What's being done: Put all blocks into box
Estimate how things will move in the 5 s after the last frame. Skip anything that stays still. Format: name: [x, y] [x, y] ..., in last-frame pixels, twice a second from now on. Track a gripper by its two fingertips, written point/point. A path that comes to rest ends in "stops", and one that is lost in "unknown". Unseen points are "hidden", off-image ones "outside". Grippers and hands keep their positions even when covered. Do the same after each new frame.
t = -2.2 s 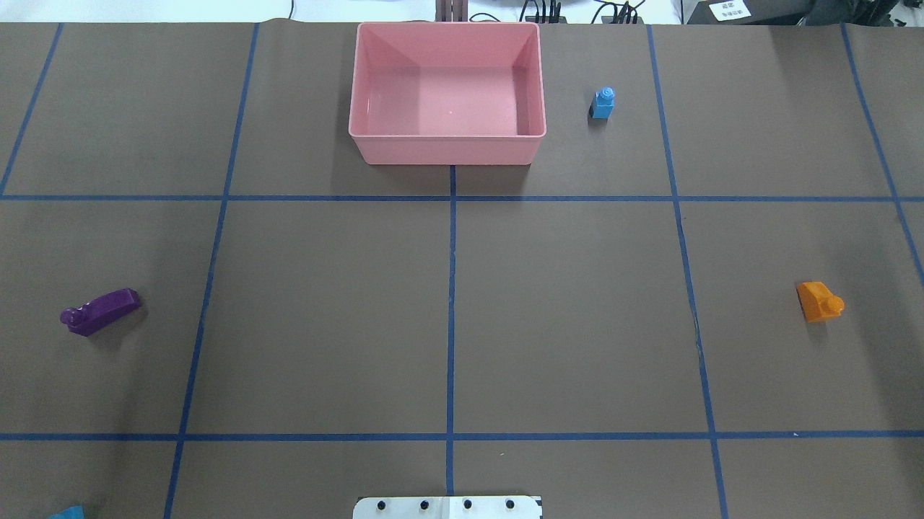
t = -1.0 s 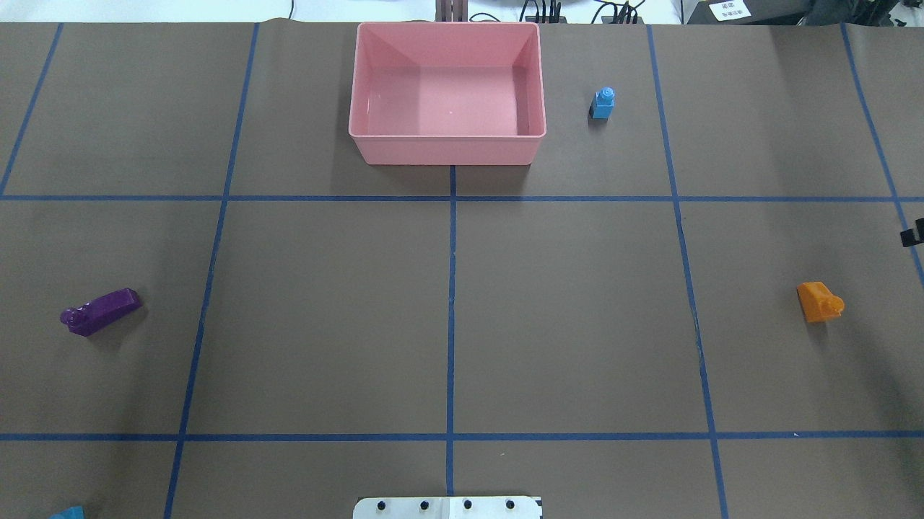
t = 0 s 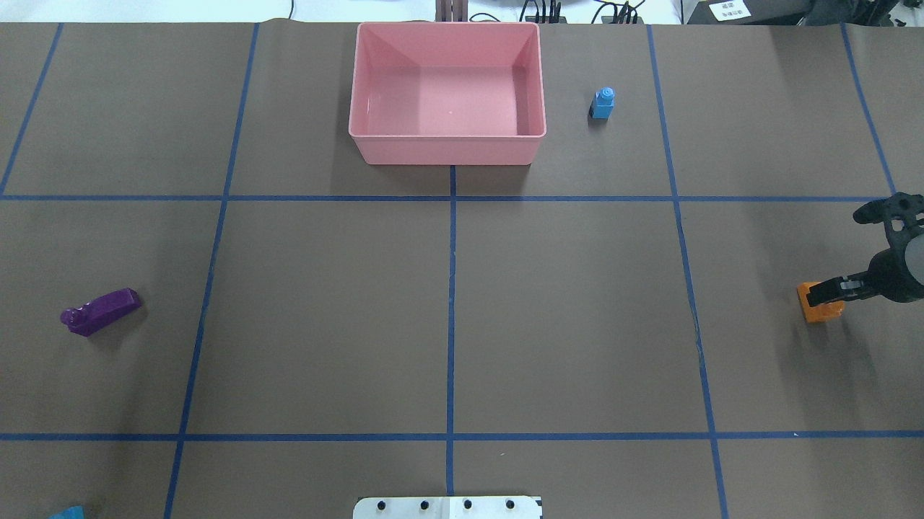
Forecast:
orange block: [820, 301] [819, 301] [740, 226] [652, 140] [576, 92] [520, 107] [465, 122] [458, 124] stops
robot's left gripper: outside outside outside outside outside outside outside outside outside outside/[7, 247] [35, 257]/[63, 292]
robot's right gripper: [809, 300]/[858, 293] [808, 306]/[828, 302] [777, 259]/[795, 256] [670, 141]/[689, 142] [541, 62]/[562, 66] [470, 68]/[489, 71] [461, 89]/[497, 92] [471, 57]/[524, 62] [549, 37]/[606, 38] [658, 86]/[714, 81] [721, 129]/[779, 123]

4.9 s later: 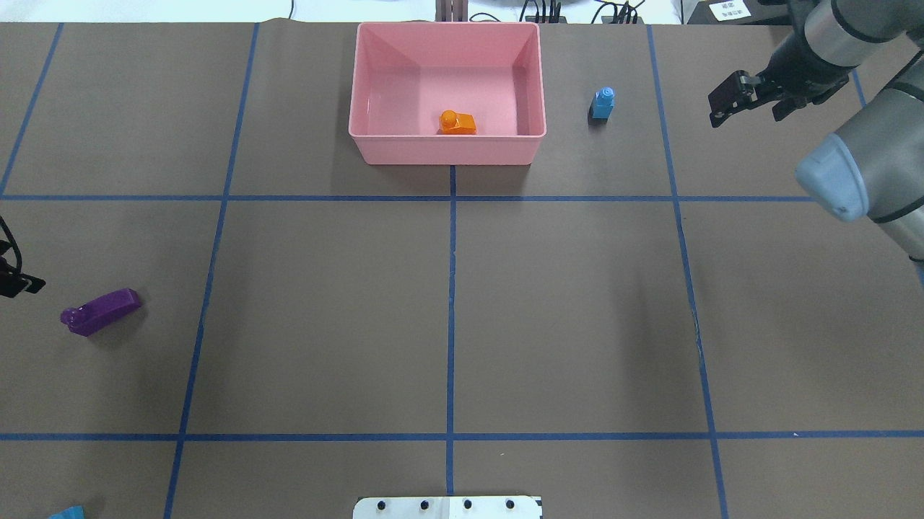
purple block: [101, 311] [101, 311] [101, 311] [101, 310] [107, 310] [181, 260] [269, 200] [338, 150] [385, 62] [389, 51] [410, 84]
robot's left gripper: [23, 250]/[52, 284] [65, 272]/[90, 310] [78, 285]/[98, 318] [87, 296]/[104, 326] [100, 301]/[109, 315] [138, 272]/[154, 280] [246, 199]/[267, 201] [348, 120]/[370, 121] [376, 57]/[397, 58] [378, 57]/[398, 58] [381, 74]/[421, 80]
robot's right gripper: [715, 125]/[773, 119] [729, 137]/[787, 131] [730, 138]/[788, 132] [729, 139]/[787, 133] [728, 139]/[786, 133] [728, 139]/[786, 133] [728, 138]/[786, 132] [734, 141]/[792, 135] [774, 164]/[832, 155] [765, 156]/[822, 146] [730, 125]/[785, 116]

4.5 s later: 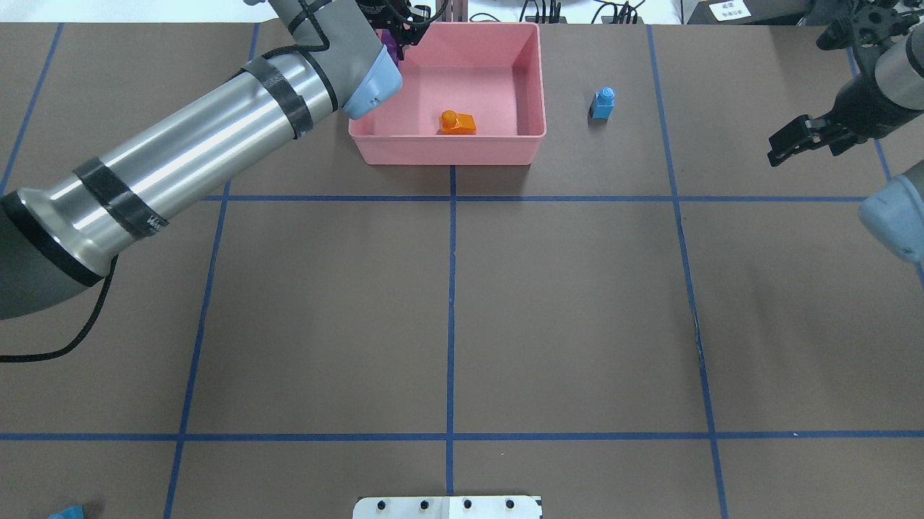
purple block: [387, 49] [408, 82] [429, 112] stops
small blue block: [602, 104] [602, 104] [602, 104] [602, 104] [602, 104] [602, 104] [612, 76] [608, 8] [552, 23] [491, 124] [509, 121]
robot's left gripper: [378, 55]/[397, 56] [381, 74]/[419, 79] [368, 51]/[420, 61] [278, 31]/[331, 46] [138, 47]/[185, 65] [85, 65]/[131, 85] [77, 74]/[122, 93] [4, 123]/[52, 142] outside outside outside
robot's right gripper: [768, 158]/[825, 148] [733, 128]/[788, 119] [685, 83]/[739, 75] [624, 60]/[674, 56] [588, 85]/[635, 84] [577, 106]/[617, 105] [599, 85]/[617, 85] [596, 7]/[615, 13] [519, 24]/[538, 32] [488, 47]/[520, 58] [515, 34]/[571, 47]

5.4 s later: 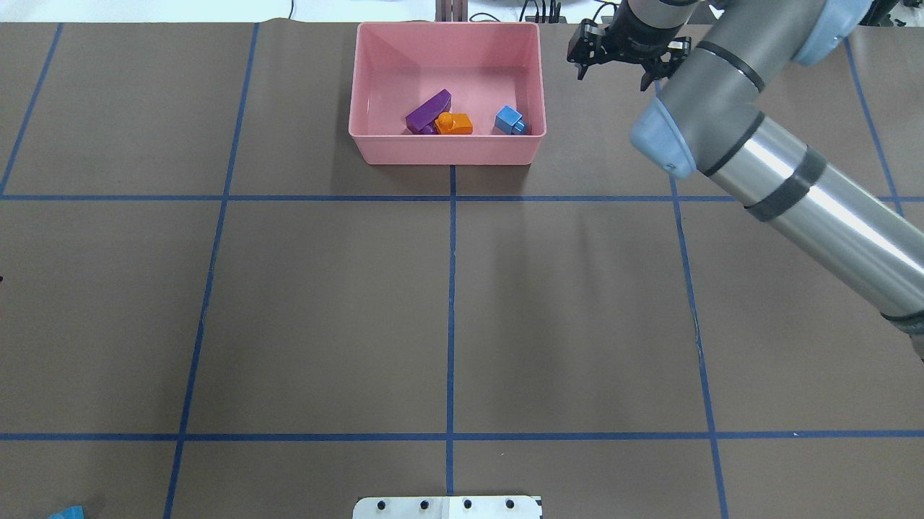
long blue block: [62, 516] [62, 516] [62, 516] [62, 516] [62, 516] [62, 516] [68, 513] [80, 493] [143, 398] [212, 297] [323, 156]
robot's left gripper: outside/[6, 278] outside/[29, 380] outside/[23, 465] [18, 473]/outside [23, 495]/outside [34, 513]/outside [46, 517]/outside [74, 485]/[86, 499] [135, 393]/[150, 400] [215, 268]/[233, 271] [310, 147]/[329, 145]
robot's right gripper: [580, 75]/[637, 85] [674, 121]/[738, 125] [768, 147]/[837, 144] [863, 185]/outside [875, 190]/outside [878, 194]/outside [878, 195]/outside [877, 195]/outside [892, 202]/outside outside outside

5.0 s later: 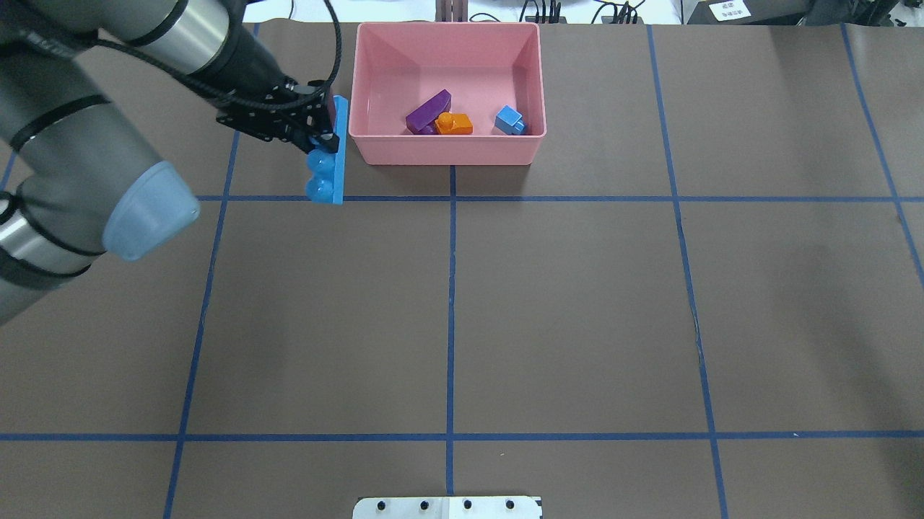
long blue block: [328, 150] [379, 98] [399, 82] [408, 74] [392, 85] [380, 92] stops
robot's left gripper: [314, 143]/[333, 141] [396, 61]/[416, 57] [411, 28]/[428, 22] [395, 43]/[422, 37] [337, 73]/[393, 71] [231, 128]/[283, 140] [193, 147]/[243, 164] stops

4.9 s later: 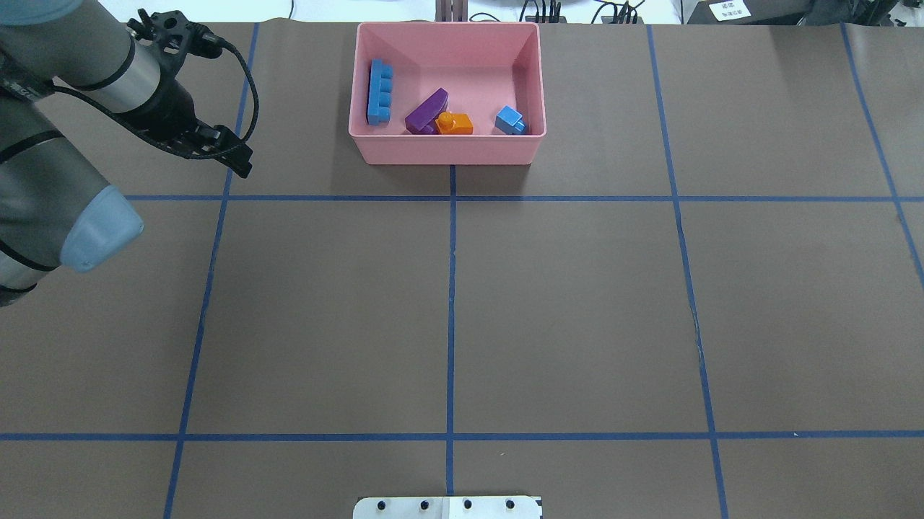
green block: hidden hidden hidden hidden hidden hidden [758, 84] [636, 62] [530, 52] [492, 90] [465, 95]
robot's left gripper: [195, 152]/[245, 169] [194, 152]/[244, 169] [181, 153]/[231, 170] [107, 133]/[158, 154] outside/[53, 139] outside outside stops
robot's right gripper: outside outside outside outside outside [877, 101]/[894, 101] [747, 56]/[765, 56] [604, 22]/[623, 23] [519, 36]/[536, 37] [487, 66]/[511, 68] [479, 62]/[530, 65]

